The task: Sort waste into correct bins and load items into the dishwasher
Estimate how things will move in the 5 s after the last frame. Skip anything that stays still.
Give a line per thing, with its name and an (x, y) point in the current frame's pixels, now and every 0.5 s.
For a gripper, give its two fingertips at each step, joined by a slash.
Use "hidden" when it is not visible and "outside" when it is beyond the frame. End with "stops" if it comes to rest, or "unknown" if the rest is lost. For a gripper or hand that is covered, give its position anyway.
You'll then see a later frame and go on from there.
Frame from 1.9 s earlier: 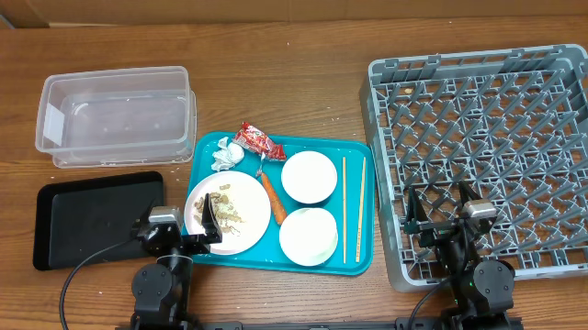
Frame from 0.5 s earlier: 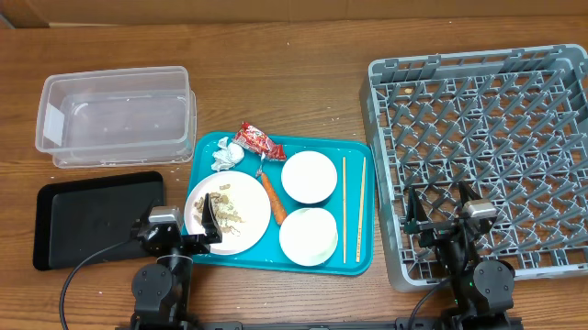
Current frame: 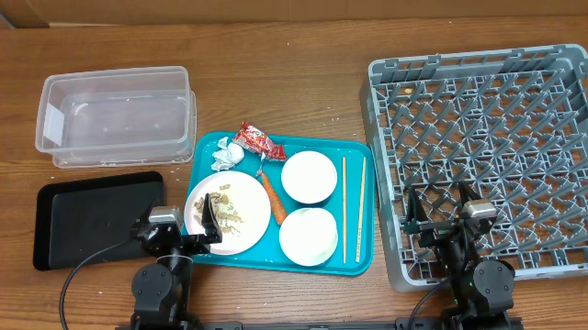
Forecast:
robot's left gripper: (158, 199)/(207, 195) (158, 199)/(207, 195) (159, 199)/(207, 196) (158, 199)/(207, 195) (159, 199)/(207, 195) (159, 199)/(207, 196) (147, 196)/(198, 189) (187, 182)/(236, 200) (185, 155)/(237, 173) (226, 138)/(270, 156) (281, 176)/(323, 201)
robot's right gripper: (413, 188)/(460, 182) (413, 188)/(460, 182) (413, 188)/(460, 182) (413, 188)/(460, 182) (413, 188)/(460, 182) (413, 188)/(460, 182) (412, 188)/(460, 182) (400, 197)/(445, 183) (429, 188)/(484, 180) (429, 171)/(485, 166) (425, 172)/(479, 177)

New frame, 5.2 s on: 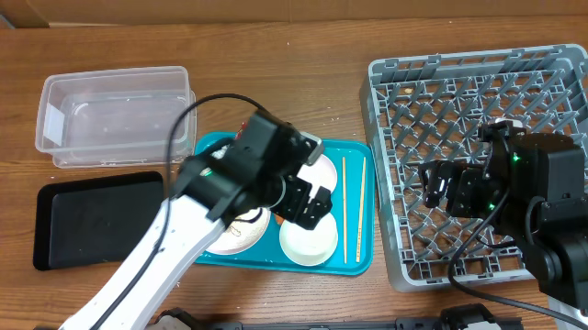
white cup: (308, 237) (308, 237) (310, 228) (320, 178) (330, 110) (348, 122) (343, 186) (331, 236) (328, 239) stops
white bowl: (309, 236) (309, 236) (311, 236) (321, 235) (321, 235) (321, 235) (320, 239) (324, 240) stops
robot's left gripper: (288, 187)/(330, 208) (285, 206)/(316, 218) (307, 216)/(312, 219) (301, 172)/(301, 172) (307, 98)/(307, 98) (337, 116)/(337, 116) (340, 106)/(340, 110) (329, 117)/(339, 116) (285, 159)/(310, 164) (198, 153)/(249, 156) (194, 154)/(252, 157)
robot's right gripper: (421, 169)/(474, 174) (419, 167)/(470, 176) (418, 166)/(469, 176) (414, 168)/(464, 177) (378, 145)/(412, 133) (361, 142)/(376, 123) (370, 157)/(385, 139) (381, 169)/(409, 157) (398, 168)/(432, 166) (428, 173)/(476, 176) (428, 171)/(479, 175)

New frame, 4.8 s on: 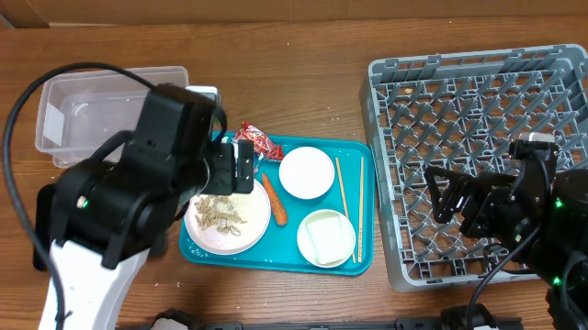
white cup: (328, 239) (328, 239) (328, 239) (328, 242) (325, 233) (313, 190) (341, 135) (344, 136) (339, 138) (378, 144) (458, 217)
white bowl: (326, 238) (326, 238) (326, 238) (326, 241) (324, 240) (318, 228) stops
robot's left gripper: (187, 154)/(248, 155) (263, 185)/(301, 200) (318, 220)/(336, 239) (320, 226)/(329, 235) (327, 237)/(327, 237) (314, 187)/(314, 187) (322, 132)/(322, 132) (319, 136)/(319, 136) (315, 136)/(315, 136) (316, 118)/(310, 135) (233, 124)/(278, 130)
robot's right gripper: (428, 171)/(479, 175) (428, 171)/(479, 176) (428, 174)/(478, 179) (427, 178)/(478, 183) (430, 177)/(482, 182) (430, 177)/(482, 182) (383, 174)/(420, 166) (358, 150)/(384, 135) (343, 154)/(355, 139) (385, 153)/(407, 149) (460, 215)/(489, 233)

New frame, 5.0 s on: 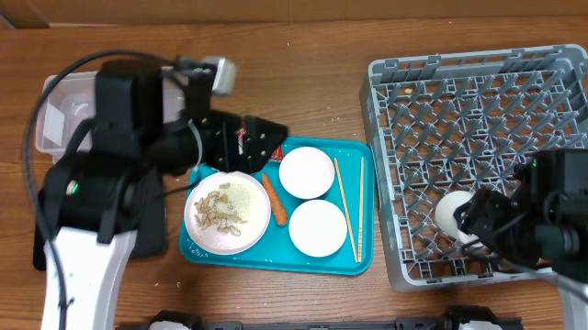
white cup: (458, 216) (455, 222) (453, 226) (453, 228) (453, 228) (453, 228) hidden hidden hidden hidden hidden
white bowl: (318, 228) (318, 228) (318, 228) (318, 228) (318, 228) (318, 228) (318, 228) (318, 228) (318, 228) (325, 222) (335, 215)
robot's left gripper: (243, 122)/(285, 130) (202, 138)/(254, 143) (255, 158)/(294, 173) (287, 212)/(308, 223) (286, 220)/(298, 226) (257, 169)/(295, 181) (133, 160)/(194, 143) (124, 163)/(186, 143) (131, 157)/(191, 138) (139, 152)/(198, 133) (145, 149)/(202, 131)
robot's right gripper: (459, 215)/(488, 232) (445, 203)/(481, 225) (460, 161)/(502, 190) (465, 172)/(511, 203) (461, 175)/(508, 204) (438, 195)/(486, 208) (405, 208)/(451, 208) (337, 227)/(372, 223) (333, 233)/(359, 230) (348, 228)/(348, 228) (360, 204)/(360, 204)

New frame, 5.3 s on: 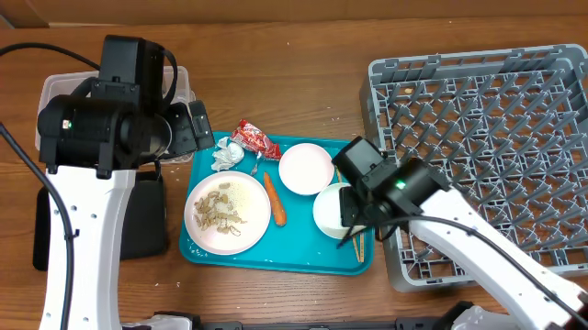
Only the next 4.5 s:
white bowl: (341, 211) (338, 212) (336, 215) (401, 149) (494, 111) (499, 111) (487, 106) (492, 105) (492, 109) (475, 115)
robot's right gripper: (348, 209)/(378, 208) (346, 216)/(369, 221) (365, 220)/(365, 220) (442, 164)/(442, 164) (510, 129)/(510, 129) (509, 112)/(512, 113) (499, 112)/(499, 112) (509, 106)/(509, 106) (505, 113)/(505, 113) (478, 111)/(481, 111)

